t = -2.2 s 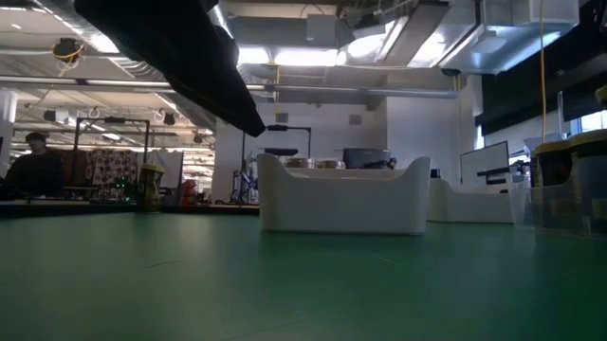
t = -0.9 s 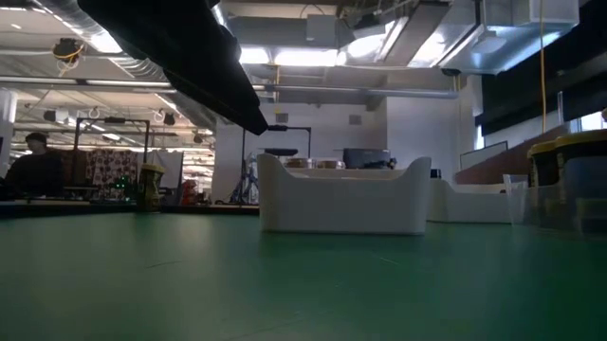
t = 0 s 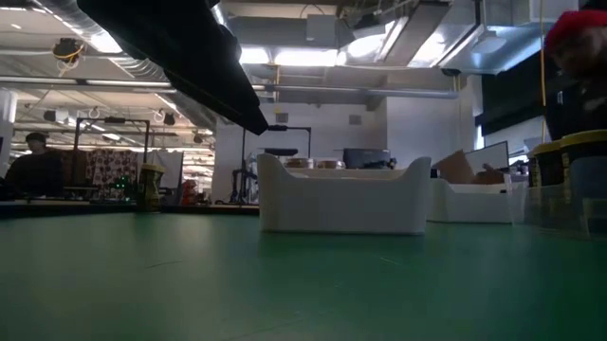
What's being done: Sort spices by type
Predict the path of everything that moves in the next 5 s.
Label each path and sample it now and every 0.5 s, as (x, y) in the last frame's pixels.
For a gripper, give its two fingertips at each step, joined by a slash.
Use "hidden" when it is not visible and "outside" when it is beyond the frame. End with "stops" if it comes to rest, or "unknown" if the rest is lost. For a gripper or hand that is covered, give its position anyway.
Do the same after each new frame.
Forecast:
dented black spice canister with yellow lid: (150, 188) (150, 188) (150, 188) (150, 188) (150, 188) (150, 188) (150, 188) (150, 188) (150, 188) (155, 184) (164, 177)
robot's left gripper: (264, 130)/(252, 109) (265, 130)/(253, 110) (275, 86)/(281, 53) (204, 49)/(221, 48) (187, 72)/(209, 82) (149, 114)/(172, 129) (153, 138)/(178, 150) (143, 156)/(168, 167) (140, 173)/(165, 186) (143, 176)/(166, 187) (151, 175)/(166, 184)
robot's right gripper: outside outside outside outside/(503, 21) (453, 81)/(471, 88) (451, 126)/(470, 122) stops

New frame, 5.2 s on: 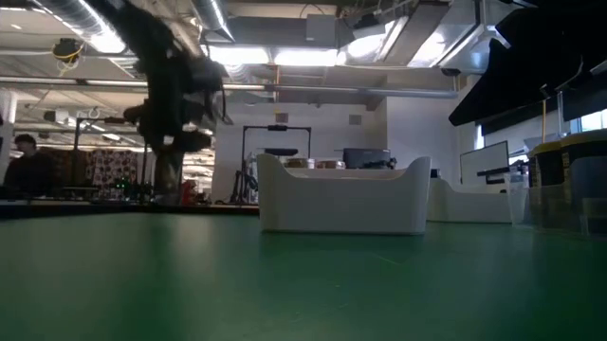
dented black spice canister with yellow lid: (168, 174) (206, 124) (247, 58) (323, 15) (371, 52) (365, 147) (373, 160) (371, 164) (369, 169) stops
robot's left gripper: (162, 161)/(176, 169) (205, 117)/(215, 115) (247, 57)/(248, 40) outside (372, 25)/outside (376, 129)/(374, 132) (385, 124)/(391, 122) (380, 69)/(383, 47) (305, 43)/(283, 13) (266, 146)/(247, 145) (292, 141)/(288, 131)
robot's right gripper: (450, 123)/(468, 118) (449, 123)/(468, 118) (449, 122)/(467, 118) (448, 121)/(466, 117) (448, 122)/(467, 118) (448, 123)/(467, 118) (448, 122)/(466, 118) (447, 122)/(466, 118) (445, 126)/(460, 124) (403, 33)/(405, 51) (343, 47)/(348, 72)

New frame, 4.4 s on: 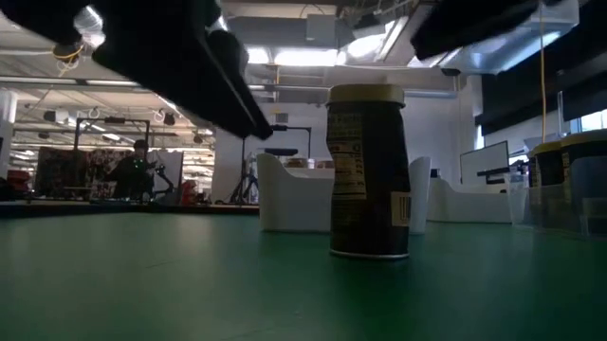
dented black spice canister with yellow lid: (368, 171) (368, 171) (368, 171) (368, 171) (369, 171) (426, 118) (511, 59) (563, 47) (581, 70) (586, 80) (588, 99)
robot's left gripper: (268, 134)/(248, 130) (287, 141)/(277, 134) (300, 158)/(299, 155) stops
robot's right gripper: (412, 52)/(419, 62) (355, 37)/(361, 62) (332, 90)/(342, 98) (332, 124)/(341, 129) (338, 132)/(343, 135) (387, 87)/(386, 91) (503, 24)/(500, 33) (543, 22)/(540, 33) (568, 27)/(562, 43) (581, 61)/(578, 79) (573, 72)/(573, 87)

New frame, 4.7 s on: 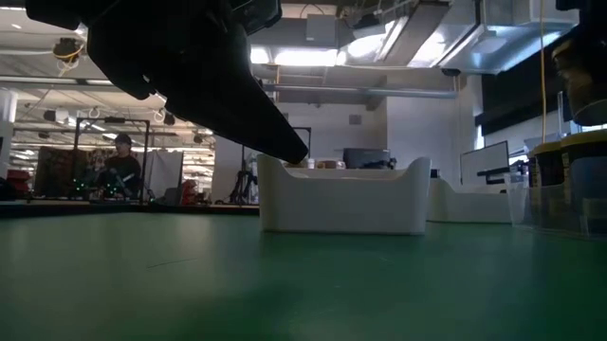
dented black spice canister with yellow lid: (587, 81) (589, 112) (590, 143) (589, 151) (587, 159) (586, 167) (586, 167) (586, 167) hidden hidden hidden
robot's left gripper: (301, 159)/(302, 155) (301, 159)/(302, 155) (302, 158)/(303, 154) (302, 158)/(303, 154) (301, 159)/(303, 155) (301, 159)/(303, 155) (301, 159)/(303, 155) (301, 159)/(303, 155) (302, 158)/(302, 155) (293, 131)/(289, 122) (178, 66)/(128, 20)
robot's right gripper: (571, 58)/(568, 77) (576, 102)/(577, 110) (577, 123)/(580, 127) (579, 140)/(585, 137) (579, 144)/(584, 138) (579, 144)/(584, 138) (585, 145)/(589, 139) (583, 143)/(589, 138) (559, 96)/(566, 104) (468, 52)/(471, 85) (435, 82)/(438, 108)

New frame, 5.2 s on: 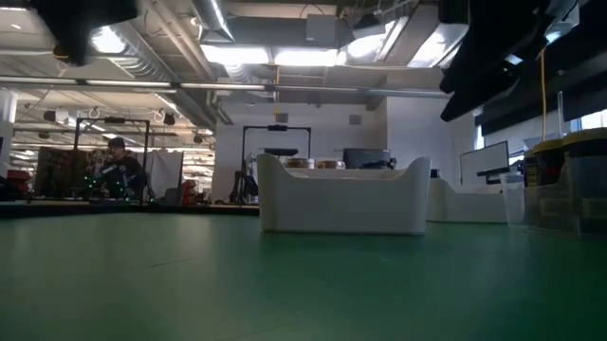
small clear jar of brown spice: hidden hidden hidden hidden hidden hidden hidden (3, 118) (192, 68) (302, 47) (316, 99)
robot's left gripper: (92, 64)/outside outside outside outside outside outside outside outside (180, 78)/(176, 56) (288, 62)/(293, 44) (309, 97)/(319, 89)
robot's right gripper: (441, 93)/(443, 119) (479, 83)/(465, 113) (486, 146)/(468, 155) (487, 163)/(469, 166) (483, 161)/(466, 163) (480, 161)/(464, 161) (479, 161)/(463, 161) (474, 157)/(460, 159) (465, 149)/(453, 154) (462, 148)/(451, 152) (458, 147)/(448, 149)

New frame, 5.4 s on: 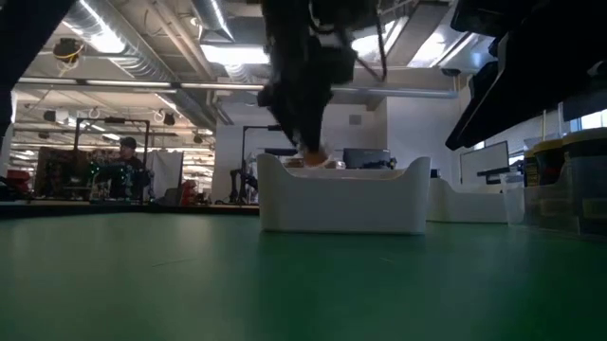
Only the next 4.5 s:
small clear jar of brown spice: (314, 154) (301, 179) (300, 184) (299, 190) (299, 195) hidden hidden hidden hidden hidden
robot's left gripper: (303, 149)/(314, 149) (288, 173)/(297, 177) (286, 177)/(296, 179) (284, 194)/(294, 197) (288, 185)/(302, 188) (236, 58)/(242, 36) outside outside stops
robot's right gripper: (458, 147)/(448, 149) (458, 146)/(448, 149) (454, 145)/(446, 147) (453, 144)/(445, 147) (453, 145)/(445, 147) (453, 144)/(445, 147) (451, 143)/(444, 145) (452, 144)/(442, 144) (447, 142)/(437, 138) (447, 141)/(436, 138)

